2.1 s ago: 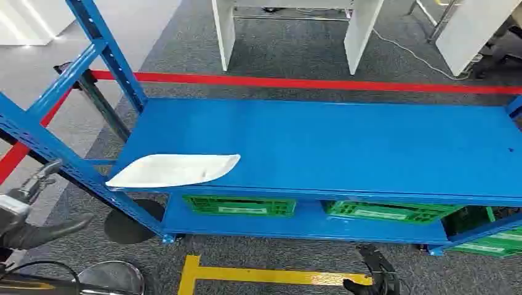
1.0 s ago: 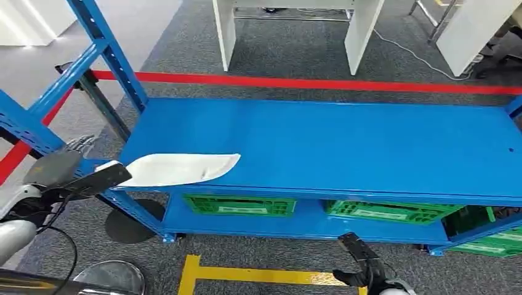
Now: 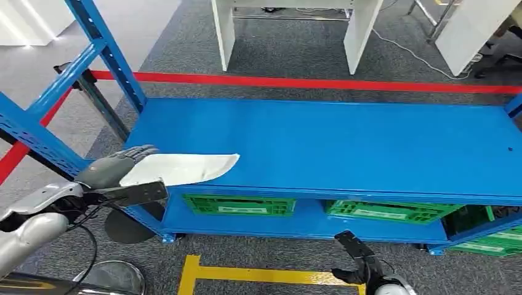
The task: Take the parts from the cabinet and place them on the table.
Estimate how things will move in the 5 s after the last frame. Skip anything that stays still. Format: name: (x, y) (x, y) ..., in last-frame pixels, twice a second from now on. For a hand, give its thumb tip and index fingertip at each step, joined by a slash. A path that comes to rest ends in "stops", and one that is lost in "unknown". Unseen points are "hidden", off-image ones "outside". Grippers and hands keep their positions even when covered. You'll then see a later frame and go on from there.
white curved mirror cover: (174, 170) (174, 170) (174, 170) (174, 170) (174, 170) (173, 166) (172, 157) (177, 151) (182, 145) (146, 135) (114, 131)
left robot hand: (157, 190)/(158, 150) (162, 190)/(165, 154) (168, 190)/(171, 158) (173, 189)/(176, 161) (174, 184)/(175, 156) (172, 180)/(171, 161) (169, 176)/(163, 166) (166, 175)/(159, 161) (164, 174)/(155, 156) (136, 174)/(116, 157) (112, 177)/(86, 161)
right robot hand: (332, 271)/(340, 240) (331, 269)/(339, 239) (330, 267)/(338, 237) (331, 267)/(338, 237) (330, 268)/(338, 237) (330, 269)/(338, 238) (332, 271)/(340, 240) (336, 277)/(345, 244) (340, 282)/(350, 249) (340, 284)/(352, 251) (342, 284)/(355, 252)

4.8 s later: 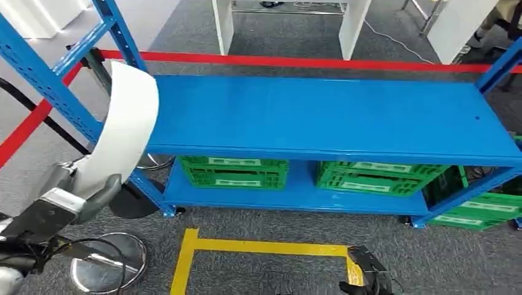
white curved mirror cover: (121, 132) (103, 130) (98, 123) (93, 115) (95, 111) (100, 110) (105, 110) (110, 109) (113, 107) (123, 109) (122, 109)
left robot hand: (117, 176)/(92, 159) (105, 179)/(77, 165) (104, 174)/(73, 161) (102, 168)/(69, 157) (105, 165)/(70, 155) (109, 163)/(76, 155) (113, 163)/(81, 155) (117, 163)/(85, 154) (120, 161)/(86, 152) (127, 164)/(95, 154) (126, 166)/(94, 156)
right robot hand: (339, 284)/(352, 252) (346, 284)/(359, 253) (347, 282)/(362, 254) (348, 280)/(366, 255) (354, 278)/(369, 257) (364, 276)/(372, 260) (368, 274)/(374, 261) (369, 274)/(375, 260) (367, 275)/(372, 263) (376, 277)/(381, 263) (374, 278)/(378, 266)

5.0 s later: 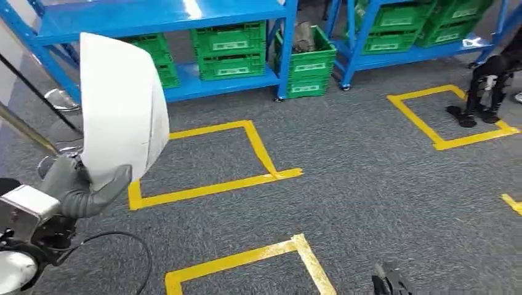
white curved mirror cover: (122, 109) (123, 108) (124, 108) (126, 107) (123, 106) (113, 102) (100, 97) (89, 95) (77, 93) stops
left robot hand: (126, 166)/(94, 156) (127, 167)/(94, 155) (128, 168)/(93, 155) (129, 170)/(93, 155) (128, 170)/(91, 155) (122, 169)/(84, 155) (117, 169)/(77, 154) (110, 167)/(70, 152) (102, 162)/(62, 149) (103, 163)/(63, 149) (106, 159)/(66, 147)
right robot hand: (374, 278)/(378, 266) (405, 252)/(406, 236) (436, 227)/(434, 206) (467, 201)/(462, 176) (493, 220)/(500, 178) (503, 239)/(519, 200) (502, 249)/(520, 193) (502, 257)/(520, 200) (505, 269)/(521, 234) outside outside

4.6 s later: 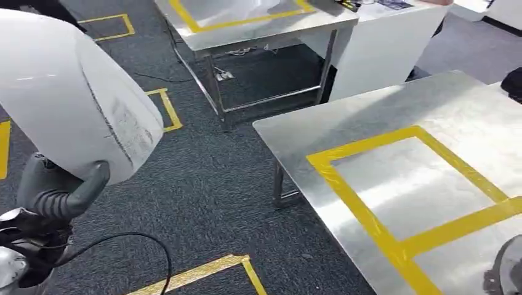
white curved mirror cover: (75, 94) (78, 92) (81, 90) (85, 90) (91, 92) (91, 96) (99, 101) (117, 98) (150, 97) (171, 100) (176, 111)
left robot hand: (104, 163)/(64, 149) (106, 158)/(66, 146) (108, 153)/(69, 143) (111, 152)/(70, 141) (116, 152)/(77, 141) (113, 156)/(75, 146) (119, 157)/(82, 146) (130, 148)/(95, 137) (155, 140)/(125, 127) (171, 137)/(146, 123) (174, 141)/(152, 128)

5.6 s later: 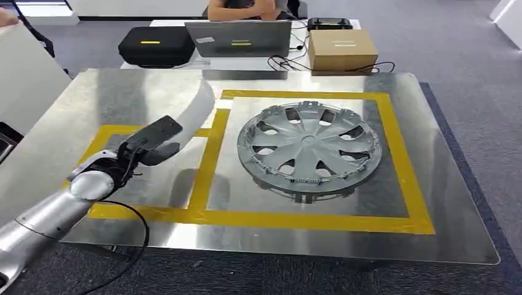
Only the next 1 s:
white curved mirror cover: (181, 124) (170, 137) (159, 151)
left robot hand: (178, 146)/(159, 133) (165, 154)/(148, 140) (152, 163)/(137, 147)

